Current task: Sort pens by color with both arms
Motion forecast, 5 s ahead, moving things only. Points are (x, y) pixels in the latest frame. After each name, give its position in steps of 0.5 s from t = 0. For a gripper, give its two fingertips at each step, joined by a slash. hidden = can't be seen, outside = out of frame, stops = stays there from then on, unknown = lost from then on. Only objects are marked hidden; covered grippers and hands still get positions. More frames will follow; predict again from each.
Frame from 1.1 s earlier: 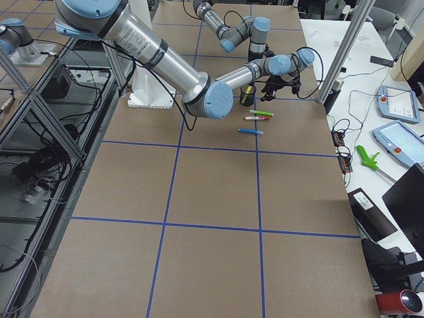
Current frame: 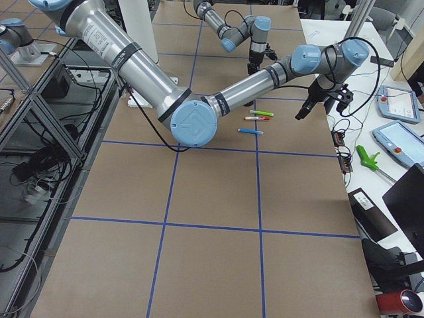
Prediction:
yellow pen: hidden hidden hidden (271, 62) (271, 77) (269, 90) (266, 95) (264, 100) stops
robot's left gripper: (250, 84)/(251, 86) (254, 80)/(255, 81) (260, 66)/(261, 67) (271, 54)/(272, 55) (270, 69)/(271, 70) (268, 80)/(269, 81) (267, 82)/(269, 85) (271, 70)/(273, 75) (283, 45)/(285, 53) (286, 25)/(286, 32) (279, 10)/(278, 17)
robot's right gripper: (306, 107)/(298, 119) (313, 117)/(303, 128) (270, 125)/(260, 139) (251, 142)/(247, 159) (247, 180)/(245, 202) (250, 195)/(248, 219) (256, 197)/(254, 221) (258, 195)/(256, 219) (258, 195)/(256, 218) (253, 193)/(250, 217) (241, 197)/(237, 221)

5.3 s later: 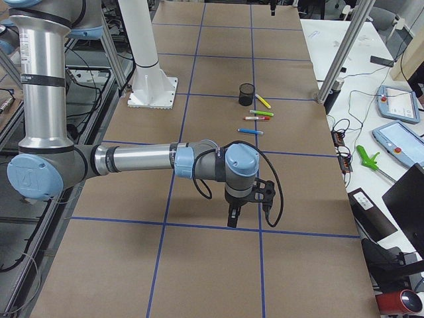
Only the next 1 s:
robot's left gripper: (273, 10)/(271, 16) (269, 3)/(268, 9) outside/(259, 4)

